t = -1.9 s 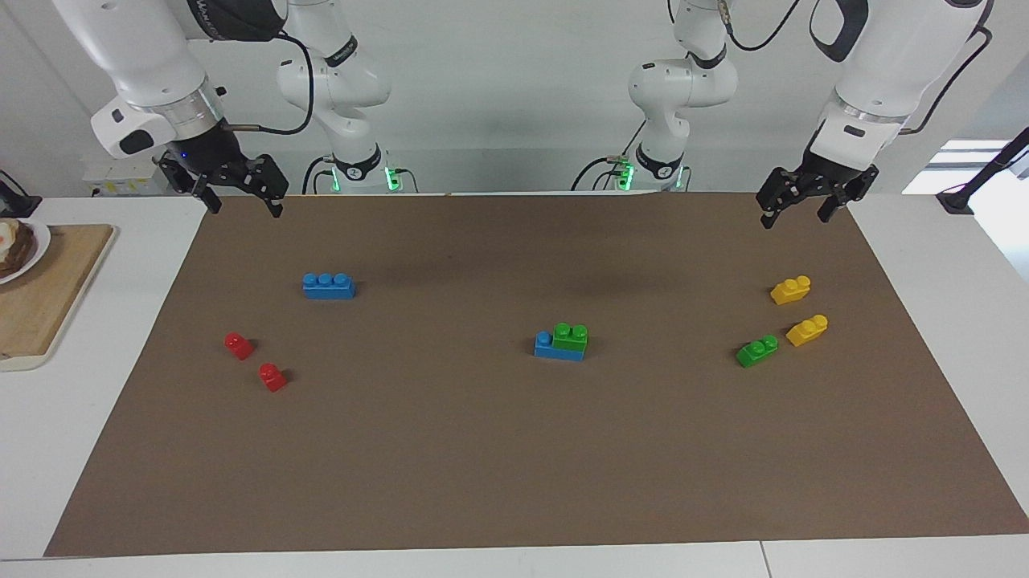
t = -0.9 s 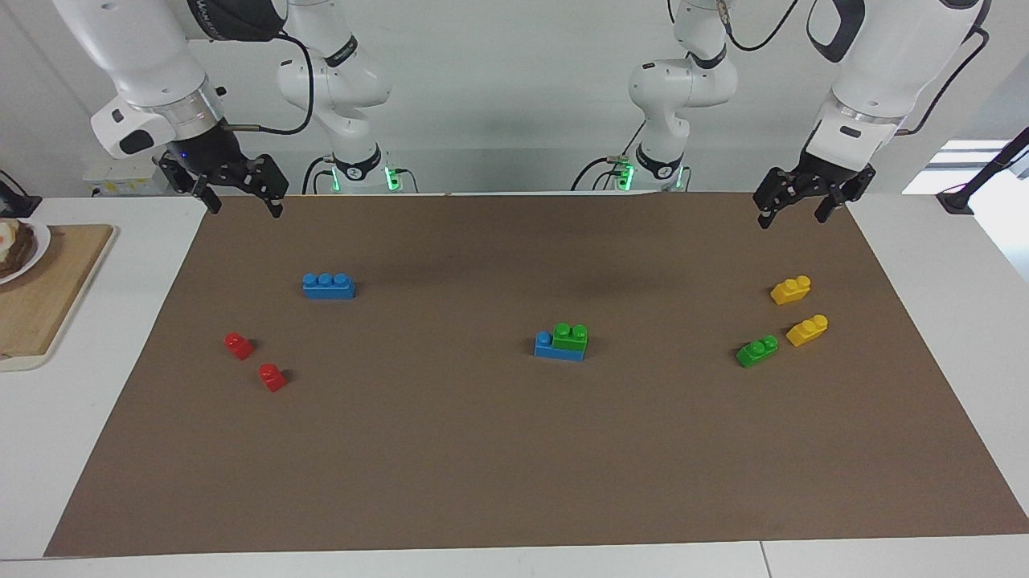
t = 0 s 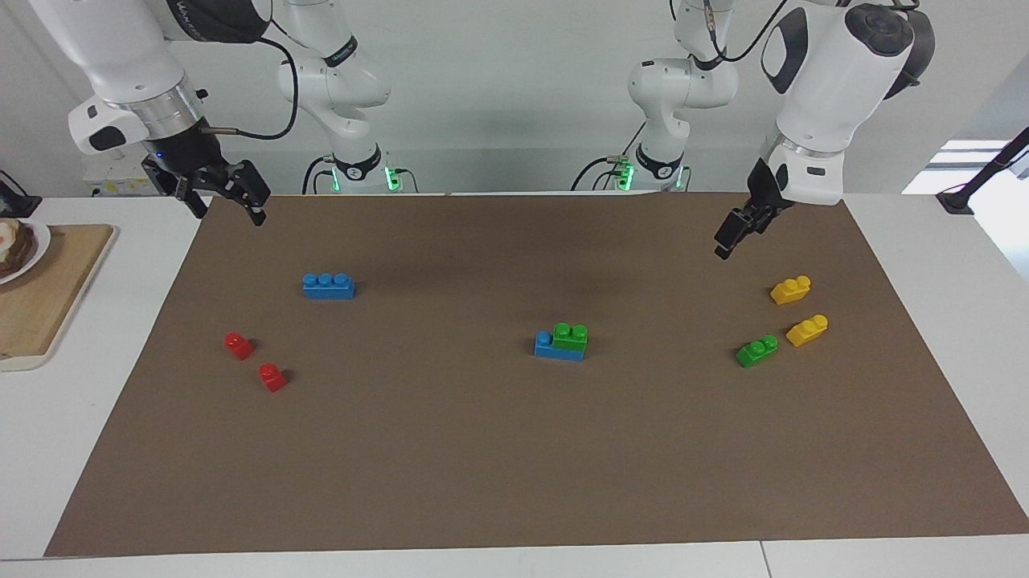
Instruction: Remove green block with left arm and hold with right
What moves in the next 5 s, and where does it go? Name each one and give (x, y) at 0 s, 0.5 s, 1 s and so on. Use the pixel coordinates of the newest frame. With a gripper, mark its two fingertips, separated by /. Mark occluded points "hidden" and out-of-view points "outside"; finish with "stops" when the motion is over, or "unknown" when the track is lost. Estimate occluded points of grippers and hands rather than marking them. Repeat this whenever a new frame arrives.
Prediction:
robot's left gripper: (726, 256)/(757, 231) (697, 299)/(708, 261) (682, 342)/(678, 300) (631, 353)/(625, 312) (602, 349)/(599, 310) (593, 353)/(589, 315) (583, 358)/(579, 319) (580, 361)/(576, 323) stops
robot's right gripper: (206, 214)/(260, 222) (288, 209)/(313, 239) (357, 227)/(363, 262) (430, 269)/(431, 307) (467, 282)/(466, 319) (494, 289)/(492, 326) (520, 298)/(519, 334) (525, 309)/(525, 345) (526, 310)/(526, 347) (537, 317)/(540, 353) (540, 323)/(543, 359)

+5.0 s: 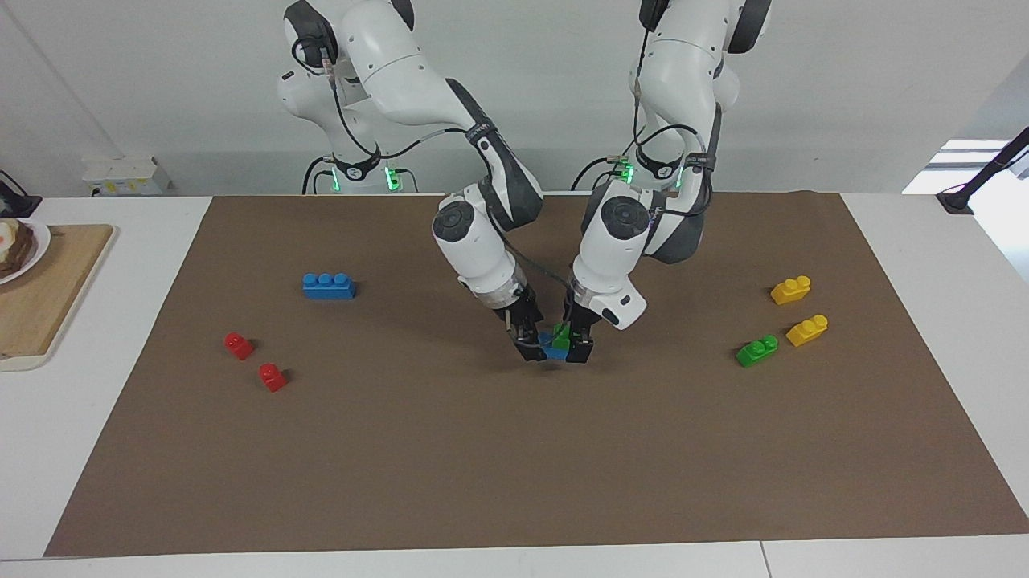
green block: (569, 337) (569, 337) (569, 336) (569, 334) (570, 332) (580, 323) (625, 298) (685, 279) (727, 281) (737, 300) (733, 309)
long blue block: (559, 347) (559, 347) (559, 347) (560, 346) (561, 345) (563, 344) (556, 348) (495, 363) (402, 357) (356, 347) (346, 342)
robot's left gripper: (573, 361)/(569, 323) (574, 361)/(570, 323) (575, 357)/(572, 320) (575, 353)/(573, 319) (576, 346)/(576, 318) (581, 339)/(580, 325) (634, 311)/(635, 296) (693, 289)/(700, 277) (728, 288)/(740, 282) (733, 311)/(746, 307) (726, 318)/(739, 314)
robot's right gripper: (540, 322)/(543, 358) (539, 327)/(542, 363) (537, 329)/(540, 362) (539, 341)/(540, 356) (540, 344)/(540, 357) (541, 343)/(541, 356) (541, 346)/(541, 359) (486, 364)/(486, 379) (368, 355)/(367, 371) (339, 346)/(338, 361) (327, 342)/(325, 357)

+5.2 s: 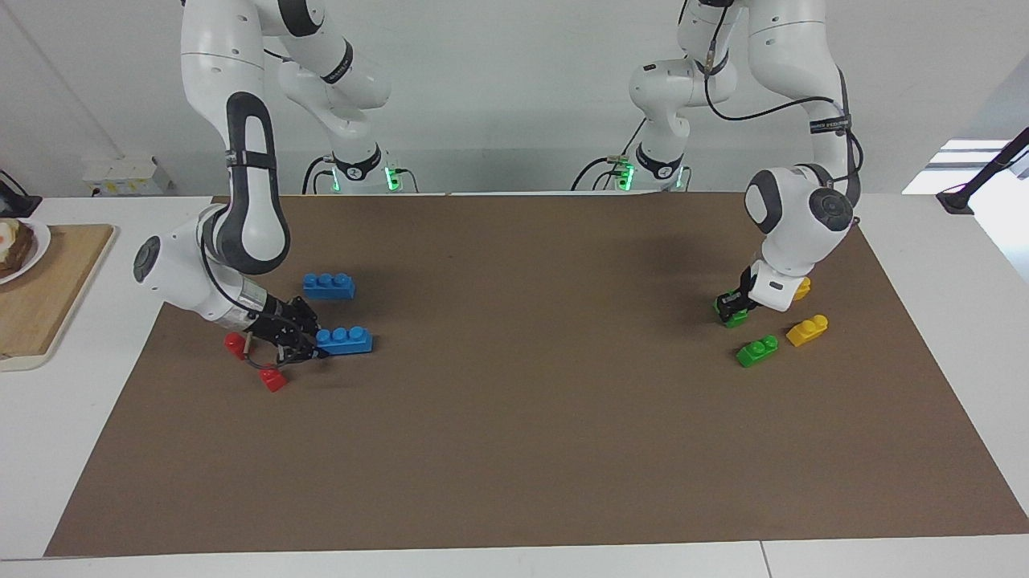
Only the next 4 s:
robot's left gripper: (725, 319)/(739, 314) (720, 318)/(754, 307) (742, 295)/(780, 283) (761, 268)/(801, 257) (771, 254)/(815, 243) (772, 253)/(817, 242) (769, 249)/(815, 238) (773, 242)/(820, 232) (781, 239)/(830, 231)
robot's right gripper: (328, 341)/(326, 356) (324, 341)/(323, 361) (320, 332)/(318, 365) (295, 299)/(296, 334) (242, 255)/(271, 281) (198, 242)/(254, 249) stops

